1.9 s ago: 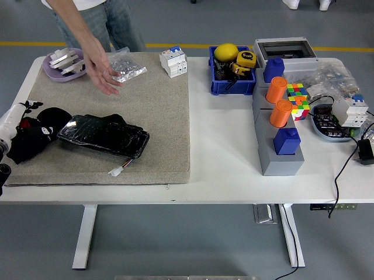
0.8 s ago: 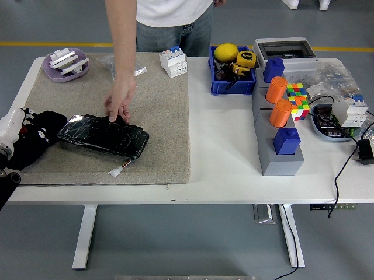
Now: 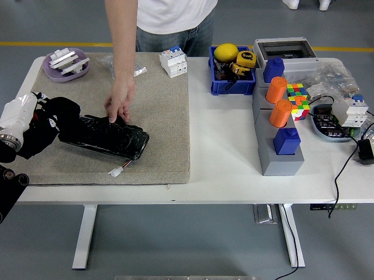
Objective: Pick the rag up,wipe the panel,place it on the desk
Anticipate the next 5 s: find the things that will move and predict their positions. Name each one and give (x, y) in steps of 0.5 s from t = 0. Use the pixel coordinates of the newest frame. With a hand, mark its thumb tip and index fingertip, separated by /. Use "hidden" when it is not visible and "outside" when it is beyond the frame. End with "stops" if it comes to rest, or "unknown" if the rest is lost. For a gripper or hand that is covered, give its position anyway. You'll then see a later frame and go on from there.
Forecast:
black rag with red patch: (48, 125) (69, 128) (102, 137) (120, 145) (106, 142) (76, 138) (57, 132) (61, 129) (89, 136) (115, 143) (117, 144)
white and black robot hand: (58, 128)/(49, 101) (79, 132)/(70, 105) (111, 143)/(104, 113) (129, 152)/(125, 122) (114, 147)/(108, 117) (85, 142)/(75, 116) (65, 136)/(53, 110) (69, 133)/(58, 107) (97, 141)/(89, 113) (123, 150)/(118, 121) (126, 152)/(121, 122)

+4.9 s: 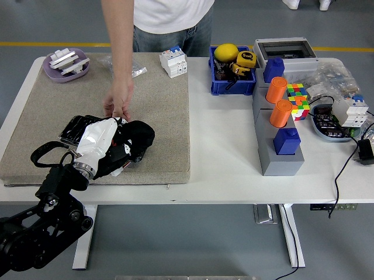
black rag with red patch: (122, 146) (96, 138) (65, 133) (45, 129) (43, 128) (66, 128) (107, 141) (126, 146) (116, 143) (88, 137) (54, 130)
white and black robot hand: (131, 154)/(127, 124) (105, 144)/(97, 116) (72, 137)/(60, 111) (52, 134)/(40, 109) (52, 133)/(39, 107) (72, 134)/(63, 106) (114, 150)/(109, 119) (134, 155)/(130, 124) (124, 151)/(119, 121) (96, 143)/(87, 116) (61, 136)/(50, 110)

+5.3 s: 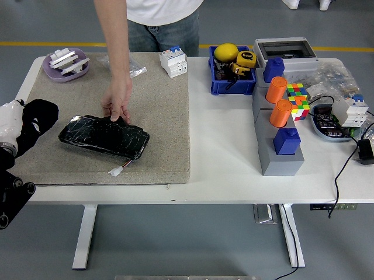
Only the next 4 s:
black rag with red patch: (33, 127) (34, 127) (35, 134) (34, 137) stops
white and black robot hand: (40, 132)/(27, 106) (42, 132)/(29, 107) (45, 138)/(37, 112) (45, 140)/(37, 115) (44, 135)/(34, 111) (46, 119)/(33, 96) (58, 82)/(41, 66) (58, 64)/(52, 58) (52, 61)/(47, 62)
human hand on the left: (113, 120)/(128, 123) (57, 21)/(51, 22) outside outside outside outside outside outside outside

